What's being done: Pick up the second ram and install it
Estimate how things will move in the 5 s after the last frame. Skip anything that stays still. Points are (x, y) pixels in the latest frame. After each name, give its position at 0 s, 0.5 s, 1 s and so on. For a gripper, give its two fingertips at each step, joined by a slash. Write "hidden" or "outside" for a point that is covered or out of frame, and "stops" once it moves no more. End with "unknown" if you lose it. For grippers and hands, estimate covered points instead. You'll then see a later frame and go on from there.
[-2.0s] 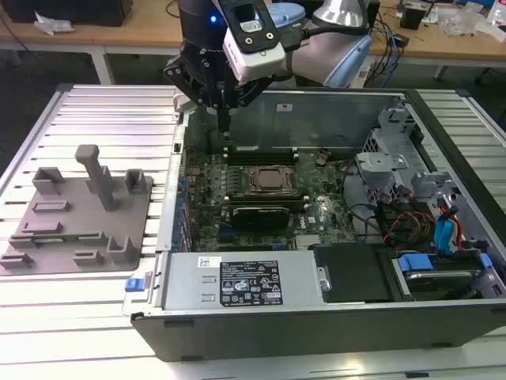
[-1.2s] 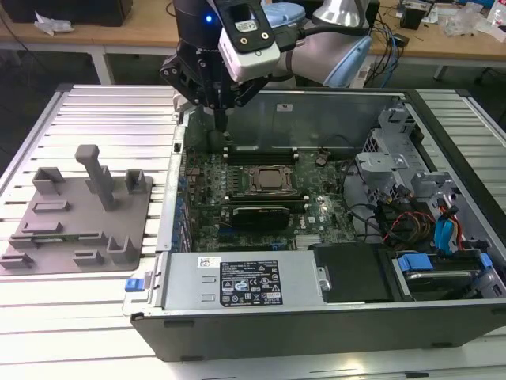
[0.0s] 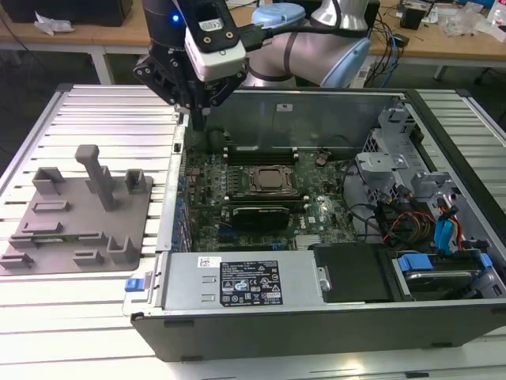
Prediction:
gripper: (198, 142)/(198, 142) (190, 142)/(190, 142) (184, 142)/(184, 142) (179, 142)/(179, 142) (168, 143)/(168, 143) (163, 143)/(163, 143) (157, 144)/(157, 144) (148, 144)/(148, 144) (139, 146)/(139, 146) (129, 148)/(129, 148) (120, 149)/(120, 149)

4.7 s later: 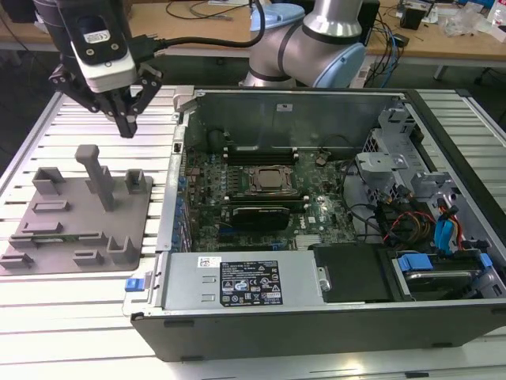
gripper: (125, 148)/(125, 148) (117, 149)/(117, 149) (112, 150)/(112, 150) (107, 150)/(107, 150) (102, 151)/(102, 151) (98, 151)/(98, 151) (91, 152)/(91, 152) (83, 154)/(83, 154) (78, 158)/(78, 158) (73, 167)/(73, 167) (69, 171)/(69, 171)

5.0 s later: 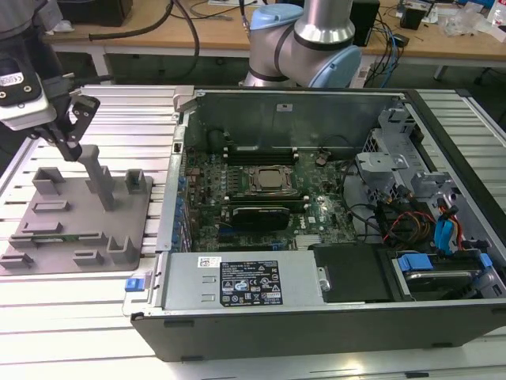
gripper: (69, 171)/(69, 171) (65, 177)/(65, 177) (60, 185)/(60, 185) (56, 190)/(56, 190) (51, 195)/(51, 195) (44, 201)/(44, 201) (39, 205)/(39, 205) stops

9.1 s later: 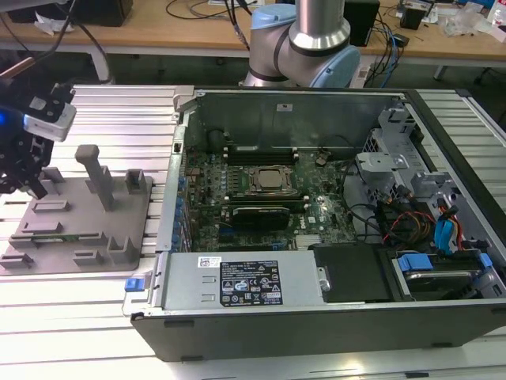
gripper: (34, 207)/(34, 207) (33, 208)/(33, 208) (33, 209)/(33, 209) (32, 210)/(32, 210) (31, 211)/(31, 211) (31, 212)/(31, 212) (36, 219)/(36, 219) (40, 225)/(40, 225) (37, 230)/(37, 230) (39, 235)/(39, 235) (40, 239)/(40, 239)

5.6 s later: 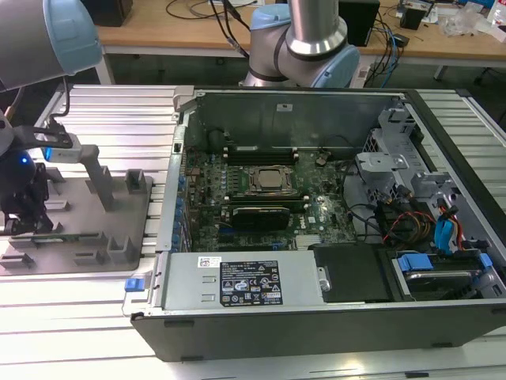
gripper: (40, 241)/(40, 241) (41, 238)/(39, 244) (42, 239)/(39, 249) (43, 242)/(40, 252) (44, 243)/(41, 253) (43, 243)/(40, 252) (42, 245)/(41, 249) (42, 244)/(41, 249) (41, 246)/(41, 247) stops

